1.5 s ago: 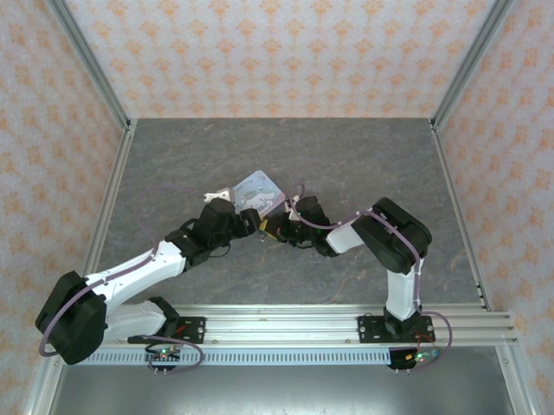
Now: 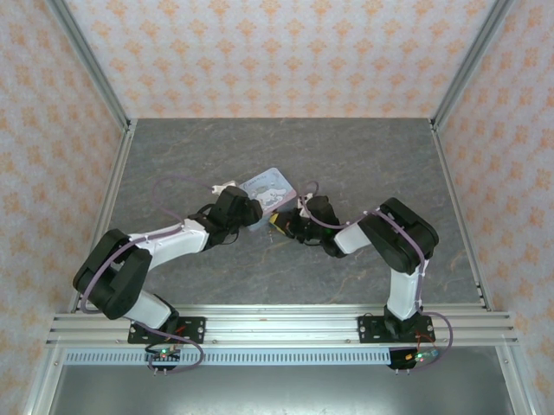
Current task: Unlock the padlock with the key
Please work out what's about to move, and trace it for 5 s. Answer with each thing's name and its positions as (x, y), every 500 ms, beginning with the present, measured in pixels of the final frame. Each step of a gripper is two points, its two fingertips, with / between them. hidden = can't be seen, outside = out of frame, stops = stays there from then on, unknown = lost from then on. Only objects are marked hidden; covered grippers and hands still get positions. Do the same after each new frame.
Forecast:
blue cartoon tin box: (266, 198) (269, 197) (269, 196) (271, 196) (274, 195) (278, 193) (282, 191) (285, 189) (286, 189) (294, 189) (301, 188)
small teal padlock: (277, 217) (278, 216) (278, 217) (279, 217) (282, 216) (286, 214) (292, 210) (298, 208) (300, 208) (310, 206) (319, 205)
small silver keys: (274, 226) (273, 229) (273, 230) (273, 231) (274, 231) (278, 229) (288, 220) (292, 219) (293, 222) (305, 216) (314, 213)
robot's left gripper: (239, 215)/(255, 209) (243, 213)/(258, 207) (244, 212)/(258, 207) (246, 212)/(260, 207) (250, 209)/(259, 206) (254, 208)/(261, 205) (258, 206)/(265, 203) (261, 206)/(268, 204) (261, 206)/(268, 203) (266, 207)/(273, 205) (240, 224)/(257, 221)
robot's right gripper: (273, 221)/(274, 222) (272, 222)/(275, 225) (273, 222)/(276, 225) (277, 225)/(277, 225) (280, 224)/(280, 224) (283, 221)/(283, 221) (292, 215)/(292, 215) (298, 214)/(298, 214) (299, 215)/(299, 215) (309, 211)/(309, 211) (317, 209)/(317, 209)

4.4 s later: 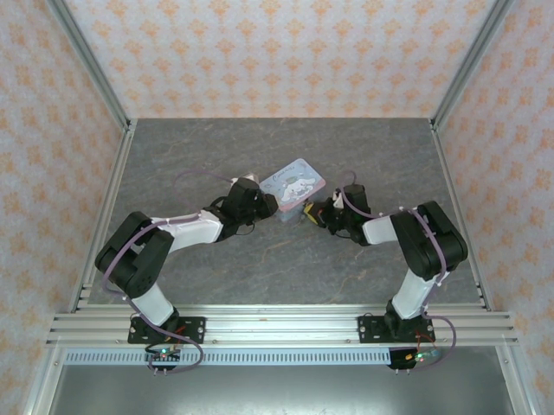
blue cartoon tin box: (293, 189) (301, 188) (302, 188) (304, 188) (305, 187) (306, 184) (307, 185) (304, 187) stops
small teal padlock: (307, 207) (319, 205) (319, 205) (320, 205) (322, 205) (332, 204) (337, 216) (338, 220) stops
small silver keys: (303, 217) (314, 213) (315, 213) (315, 213) (317, 213) (326, 211) (330, 222) stops
robot's left gripper: (266, 207)/(272, 205) (242, 227)/(258, 223) (265, 193)/(284, 194) (276, 189)/(293, 193) (280, 189)/(294, 194) (285, 188)/(298, 192) (280, 187)/(299, 192) (260, 184)/(285, 188) (169, 198)/(202, 191) (152, 203)/(184, 195) (164, 197)/(195, 194)
robot's right gripper: (308, 212)/(308, 212) (317, 209)/(317, 209) (317, 210)/(317, 210) (316, 212)/(316, 212) (320, 207)/(320, 207) (333, 204)/(333, 204) (335, 214)/(340, 222) (348, 194)/(365, 213) (396, 187)/(424, 206) (399, 192)/(426, 209) (383, 190)/(412, 201)

